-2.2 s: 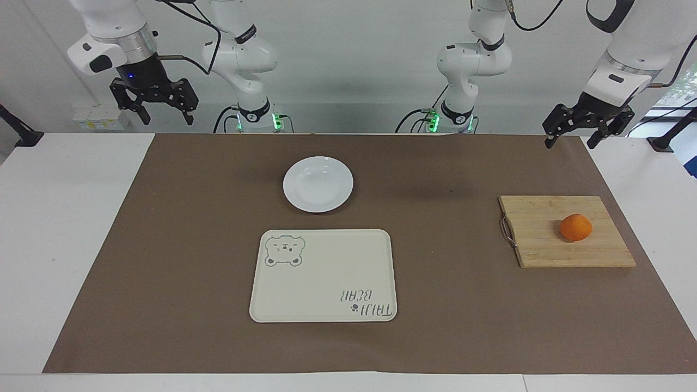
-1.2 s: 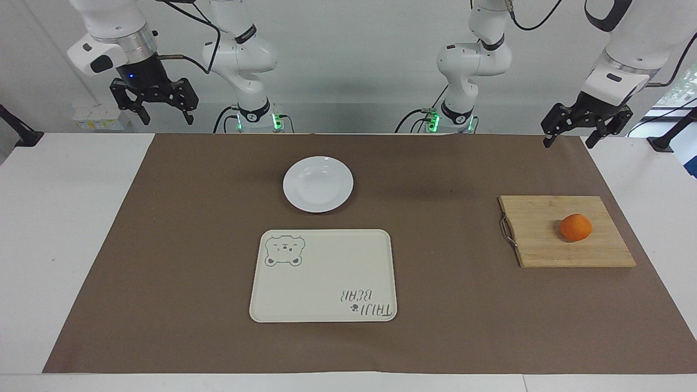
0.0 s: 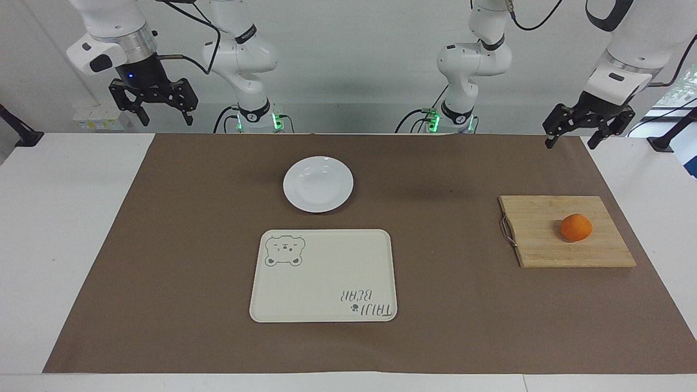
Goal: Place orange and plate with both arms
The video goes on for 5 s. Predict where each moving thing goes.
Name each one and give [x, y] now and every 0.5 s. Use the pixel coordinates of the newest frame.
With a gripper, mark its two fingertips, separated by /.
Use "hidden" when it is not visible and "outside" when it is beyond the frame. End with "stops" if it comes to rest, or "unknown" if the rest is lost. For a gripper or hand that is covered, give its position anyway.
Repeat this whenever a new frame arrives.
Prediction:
orange: [576, 228] [576, 228] [576, 228] [576, 228] [578, 228] [580, 230] [523, 232] [428, 226] [364, 201] [331, 184] [323, 193]
robot's left gripper: [551, 145]/[591, 145] [568, 162]/[607, 162] [589, 204]/[625, 204] [578, 234]/[609, 235] [564, 230]/[593, 233] [569, 234]/[593, 236] [508, 237]/[534, 242] [414, 229]/[440, 235] [348, 202]/[372, 208] [316, 184]/[338, 190] [309, 189]/[336, 196]

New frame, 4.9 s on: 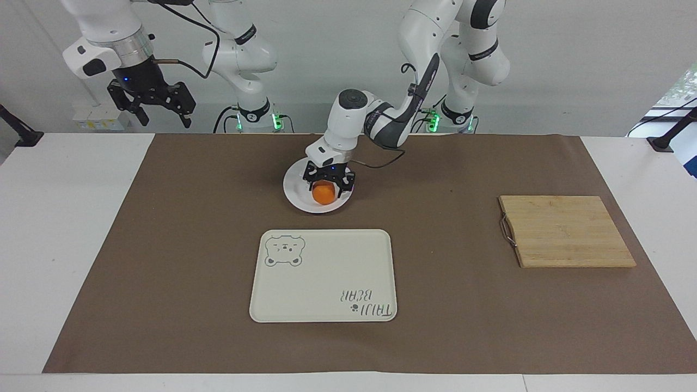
robot's left gripper: [310, 190]/[335, 197] [316, 187]/[344, 193] [379, 179]/[410, 183] [472, 186]/[506, 189] [541, 163]/[580, 165] [565, 144]/[605, 146] [563, 147]/[602, 147] stops
robot's right gripper: [147, 122]/[187, 124] [150, 123]/[190, 125] [173, 141]/[209, 140] [223, 180]/[253, 177] [253, 197]/[279, 191] [269, 196]/[291, 187] [278, 185]/[298, 176] [283, 180]/[302, 171] [287, 180]/[302, 174] [296, 178]/[298, 178] [299, 179]/[301, 178]

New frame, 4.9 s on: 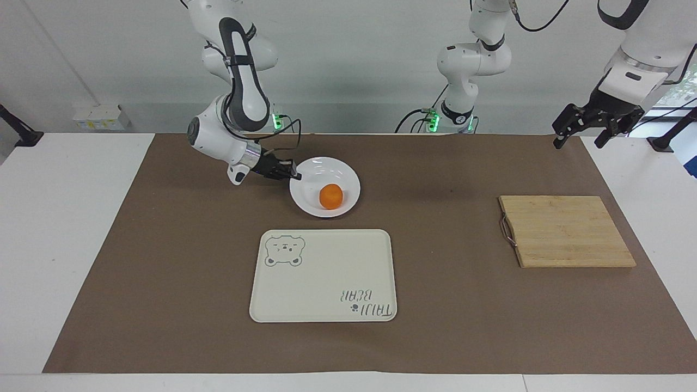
orange: [331, 196] [339, 200] [340, 208] [336, 237] [329, 278] [335, 285] [338, 284] [328, 285] stops
white plate: [325, 187] [328, 190] [331, 197] [326, 225] [321, 265] [327, 271] stops
robot's right gripper: [298, 179]/[300, 178] [301, 180]/[302, 180] [304, 187]/[304, 186] [298, 212]/[298, 211] [291, 248]/[292, 247] [297, 255]/[298, 255] [300, 256]/[301, 255] [280, 258]/[296, 253] [244, 252]/[271, 244] [209, 224]/[242, 221] [167, 184]/[202, 185]

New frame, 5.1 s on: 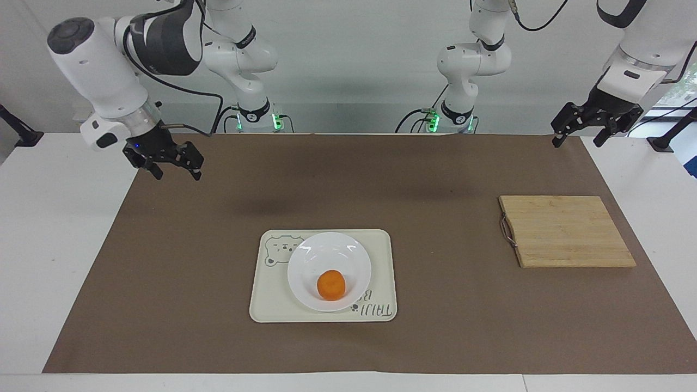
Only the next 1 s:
robot's left gripper: [559, 144]/[597, 143] [529, 151]/[571, 153] [515, 157]/[555, 160]
robot's right gripper: [161, 176]/[197, 177] [139, 136]/[179, 138] [142, 122]/[181, 124]

